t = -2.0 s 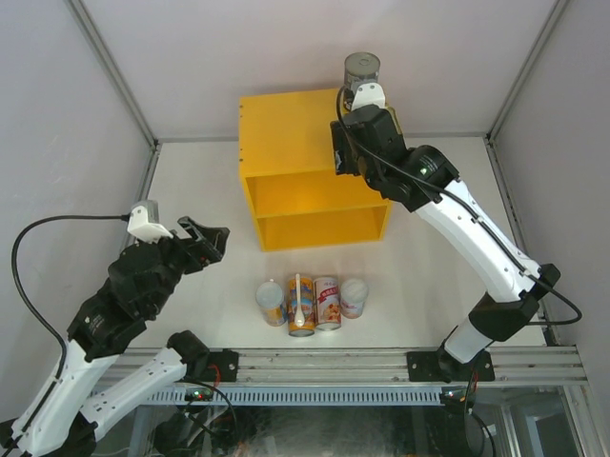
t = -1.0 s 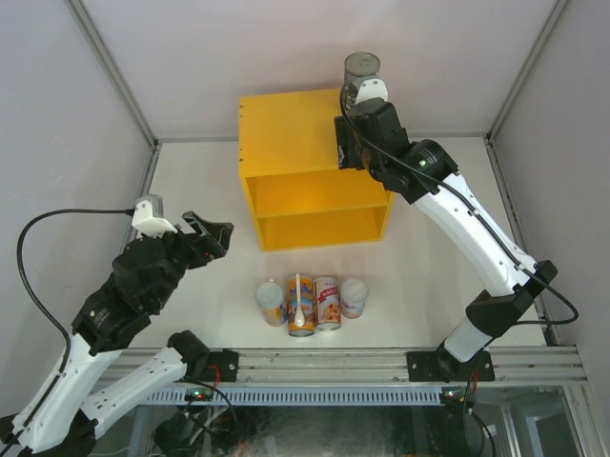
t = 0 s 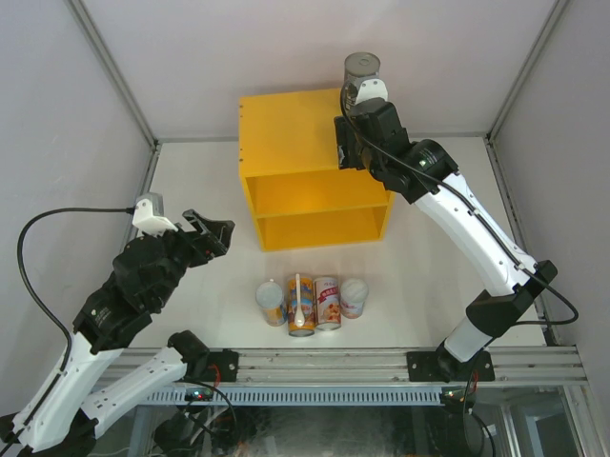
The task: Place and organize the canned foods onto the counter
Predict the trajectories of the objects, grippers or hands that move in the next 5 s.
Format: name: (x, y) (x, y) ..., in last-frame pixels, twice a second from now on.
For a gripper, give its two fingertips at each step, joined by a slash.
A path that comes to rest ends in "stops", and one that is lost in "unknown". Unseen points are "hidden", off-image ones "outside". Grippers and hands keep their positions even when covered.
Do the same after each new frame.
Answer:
robot's left gripper: (205, 231)/(232, 222) (205, 231)/(232, 222) (205, 232)/(232, 223) (206, 231)/(233, 222) (206, 232)/(233, 223) (205, 231)/(233, 223) (205, 231)/(233, 223) (206, 232)/(234, 224) (206, 232)/(234, 224) (207, 232)/(236, 224) (214, 239)/(242, 232)
robot's right gripper: (346, 149)/(370, 144) (345, 149)/(370, 144) (344, 148)/(370, 143) (343, 147)/(370, 142) (344, 148)/(368, 143) (344, 145)/(368, 140) (344, 142)/(369, 138) (343, 143)/(370, 138) (342, 143)/(371, 138) (344, 152)/(375, 145) (354, 208)/(383, 197)

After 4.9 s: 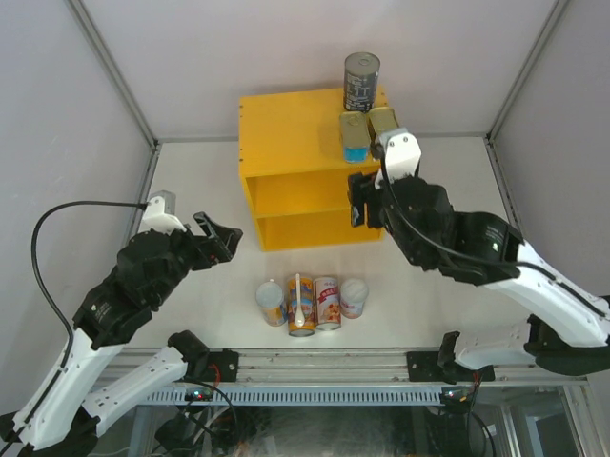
white and red can with plastic lid: (354, 298) (354, 298) (354, 298) (354, 298) (354, 298) (354, 298) (354, 298) (354, 298) (356, 299) (357, 290) (343, 256)
robot's left gripper: (211, 237)/(240, 231) (223, 249)/(251, 244) (228, 259)/(255, 254) (231, 259)/(258, 255) (234, 259)/(261, 255) (235, 259)/(262, 255) (234, 259)/(261, 255) (231, 259)/(258, 255) (229, 262)/(255, 259) (230, 261)/(256, 257) (222, 260)/(249, 255)
robot's right gripper: (350, 191)/(381, 181) (359, 267)/(386, 258) (350, 297)/(380, 289) (342, 298)/(373, 290) (344, 297)/(376, 289) (342, 296)/(373, 287) (340, 296)/(368, 288) (343, 296)/(367, 289) (346, 298)/(370, 290) (350, 296)/(374, 286) (336, 258)/(363, 245)

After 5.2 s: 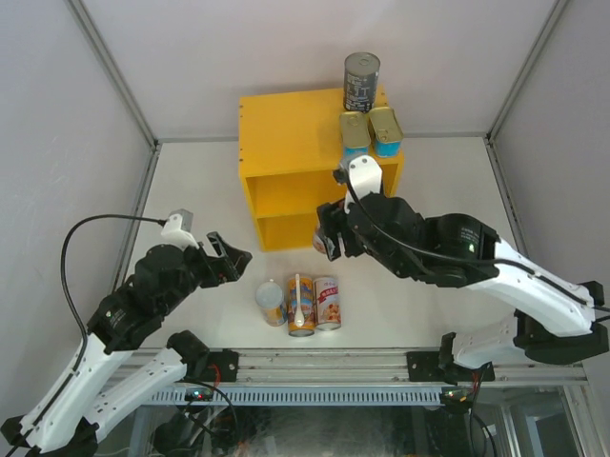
white and red can with plastic lid: (330, 228) (318, 187) (307, 147) (310, 128) (301, 125) (304, 119) (306, 114) (303, 108) (302, 99) (305, 94) (309, 91)
robot's left gripper: (222, 259)/(249, 254) (223, 256)/(250, 251) (224, 251)/(251, 246) (230, 243)/(256, 239) (233, 242)/(259, 239) (236, 240)/(261, 238) (236, 239)/(262, 237) (236, 238)/(263, 237) (235, 232)/(262, 232) stops
robot's right gripper: (321, 230)/(350, 215) (285, 177)/(315, 160) (290, 137)/(321, 122) (293, 121)/(322, 109) (286, 115)/(315, 104) (293, 106)/(322, 97) (292, 100)/(320, 91) (288, 93)/(316, 85) (287, 82)/(315, 74) (293, 77)/(321, 69) (298, 75)/(326, 68)

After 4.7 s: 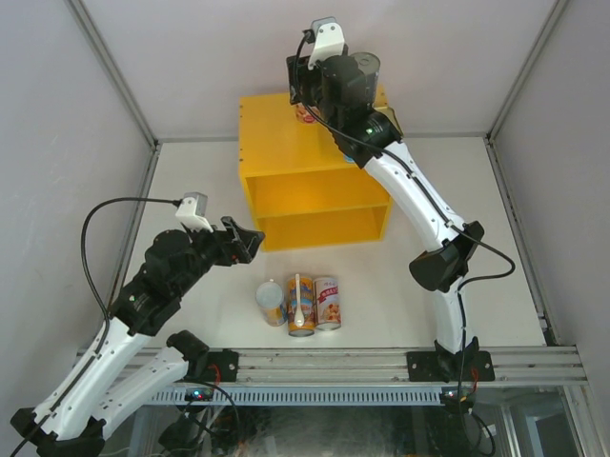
robot's left gripper: (236, 234)/(262, 234) (237, 233)/(264, 233) (239, 233)/(265, 233) (238, 233)/(264, 232) (236, 233)/(262, 231) (235, 232)/(261, 231) (231, 232)/(257, 230) (225, 233)/(251, 230) (222, 234)/(248, 231) (217, 240)/(244, 237) (216, 245)/(241, 242)
robot's right gripper: (296, 76)/(324, 69) (300, 74)/(327, 67) (301, 74)/(328, 67) (302, 75)/(330, 68) (301, 96)/(331, 86) (301, 102)/(331, 92) (297, 101)/(328, 90) (297, 87)/(330, 75) (295, 109)/(330, 93) (309, 200)/(342, 183) (321, 281)/(350, 272)

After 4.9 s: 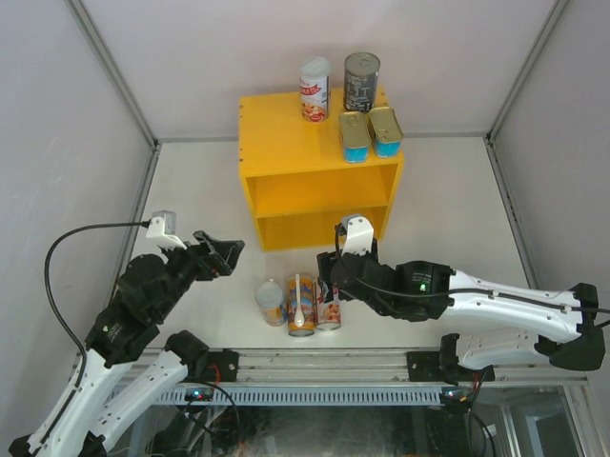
white and red can: (327, 303) (327, 303) (327, 303) (327, 303) (327, 303) (327, 304) (327, 305) (327, 308) (335, 311) (342, 312) (341, 309)
robot's right gripper: (321, 278)/(350, 268) (315, 291)/(343, 290) (312, 288)/(340, 290) (315, 289)/(342, 291) (317, 289)/(343, 290) (316, 294)/(341, 294) (316, 296)/(339, 296) (312, 299)/(335, 298) (323, 305)/(346, 301) (328, 304)/(352, 298) (328, 304)/(351, 295)

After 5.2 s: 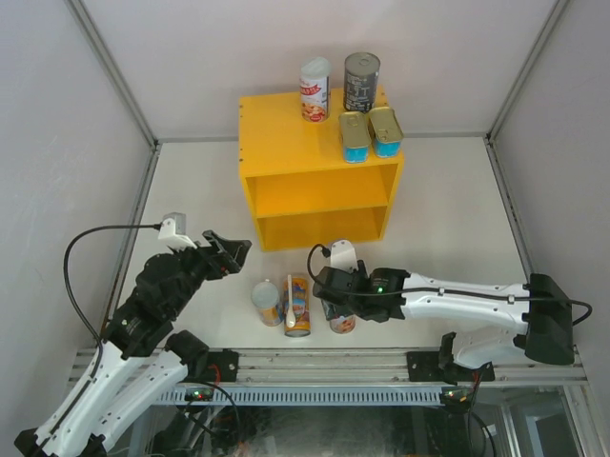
white and red can: (341, 308) (336, 305) hidden (301, 283) (301, 230) hidden (310, 140) (314, 134) (318, 131) stops
robot's right gripper: (329, 305)/(352, 295) (330, 305)/(354, 293) (314, 297)/(339, 282) (288, 276)/(316, 257) (287, 226)/(318, 207) (305, 158)/(337, 144) (298, 135)/(328, 123) (303, 128)/(332, 118) (307, 125)/(336, 116) stops

